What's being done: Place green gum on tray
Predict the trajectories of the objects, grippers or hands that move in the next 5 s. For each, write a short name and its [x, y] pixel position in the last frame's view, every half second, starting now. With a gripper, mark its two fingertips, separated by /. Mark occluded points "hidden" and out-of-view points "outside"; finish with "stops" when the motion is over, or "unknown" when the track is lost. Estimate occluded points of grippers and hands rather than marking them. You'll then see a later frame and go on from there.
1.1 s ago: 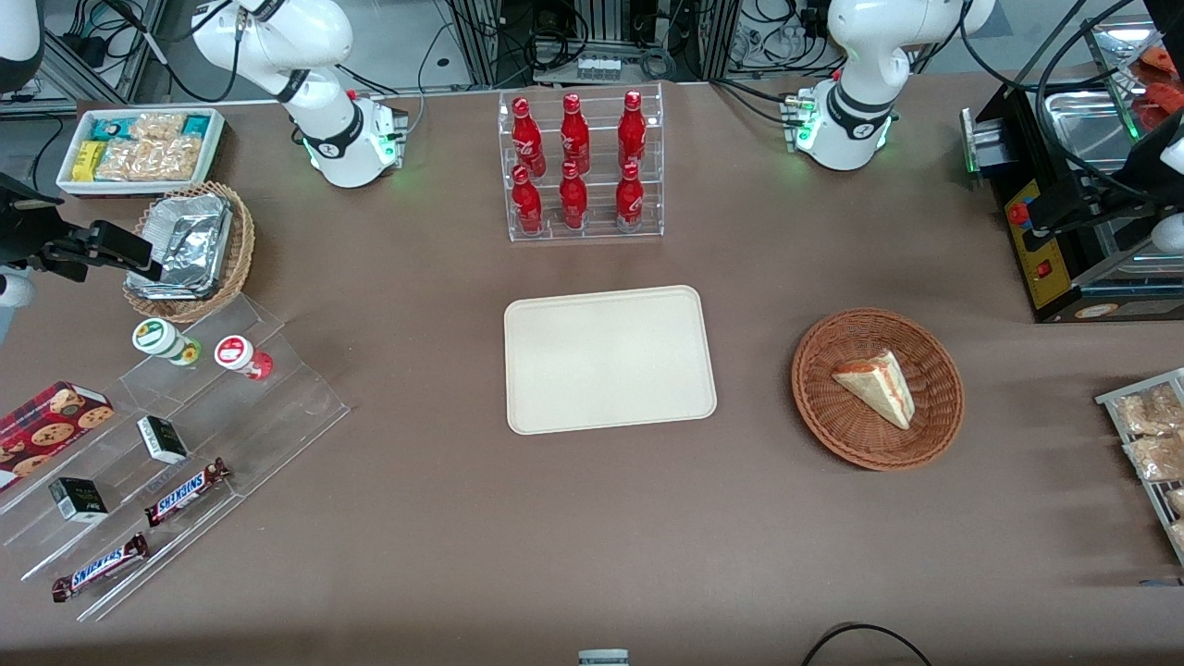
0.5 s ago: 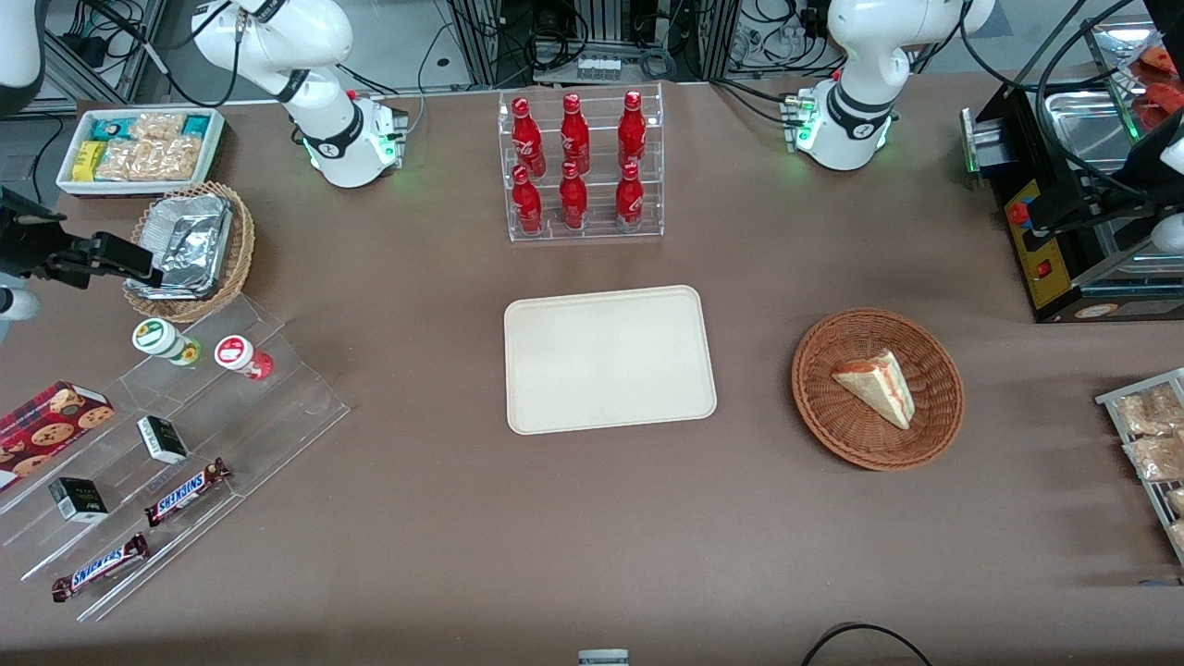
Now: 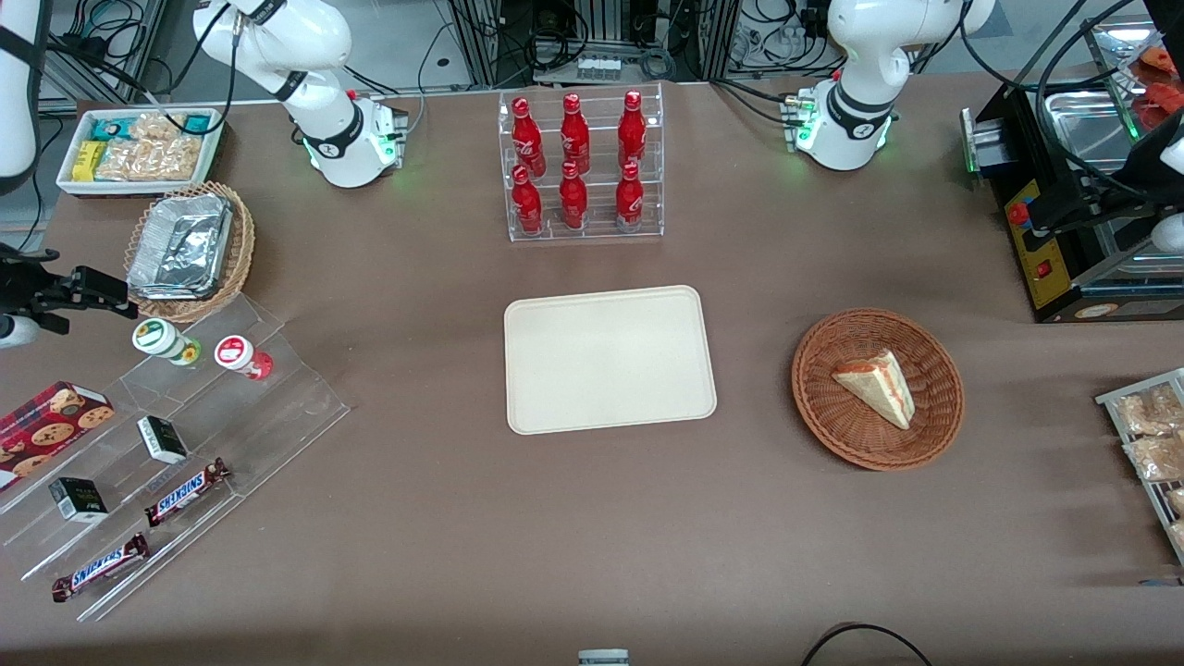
green gum bottle: [165, 340] [165, 340] [165, 340] [165, 340] [165, 340] [165, 340] [165, 340] [165, 340] [163, 337] [190, 325] [314, 312]
gripper: [72, 328]/[135, 314] [90, 358]/[149, 330] [112, 355]/[165, 325] [127, 353]/[179, 324] [128, 353]/[180, 325] [129, 351]/[180, 323] [134, 351]/[183, 325] [146, 351]/[181, 331] [148, 351]/[180, 332] [155, 331]/[188, 309] [292, 310]/[328, 295]

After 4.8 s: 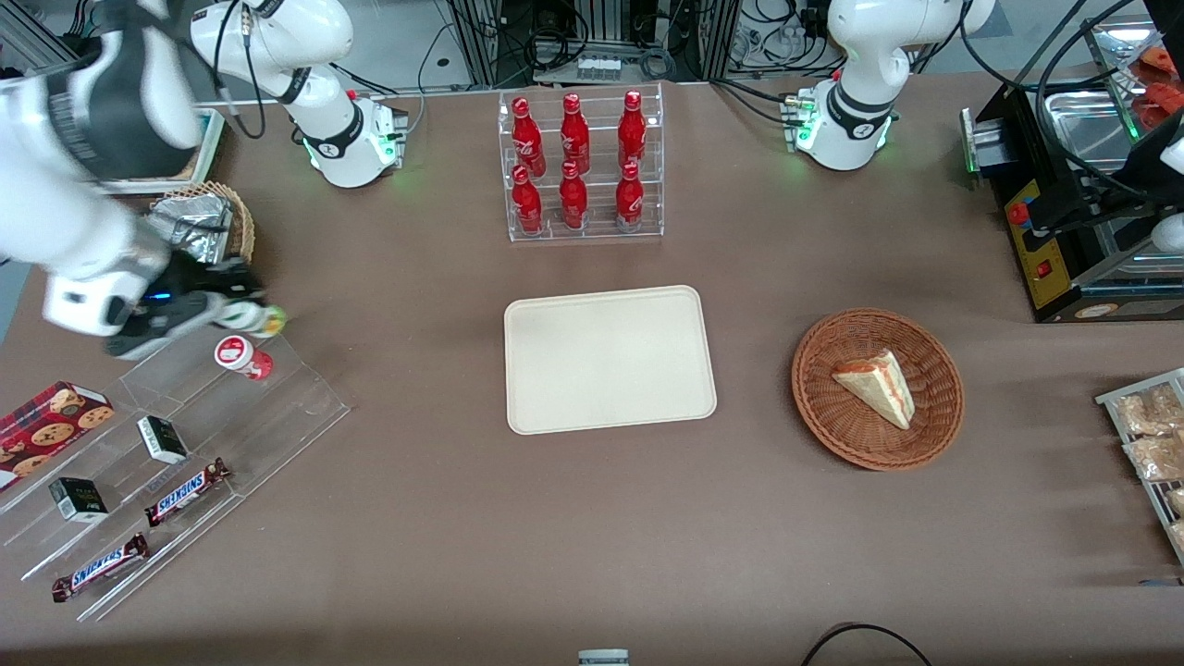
green gum bottle: [253, 316] [411, 306] hidden hidden hidden hidden hidden [609, 339] stops
gripper: [229, 322]/[263, 304] [392, 301]/[430, 293] [539, 330]/[573, 330] [589, 339]/[620, 338] [595, 341]/[625, 340] [595, 342]/[625, 342] [587, 343]/[635, 343] [522, 319]/[578, 320] [325, 286]/[390, 282] [167, 269]/[232, 266] [109, 251]/[174, 255]

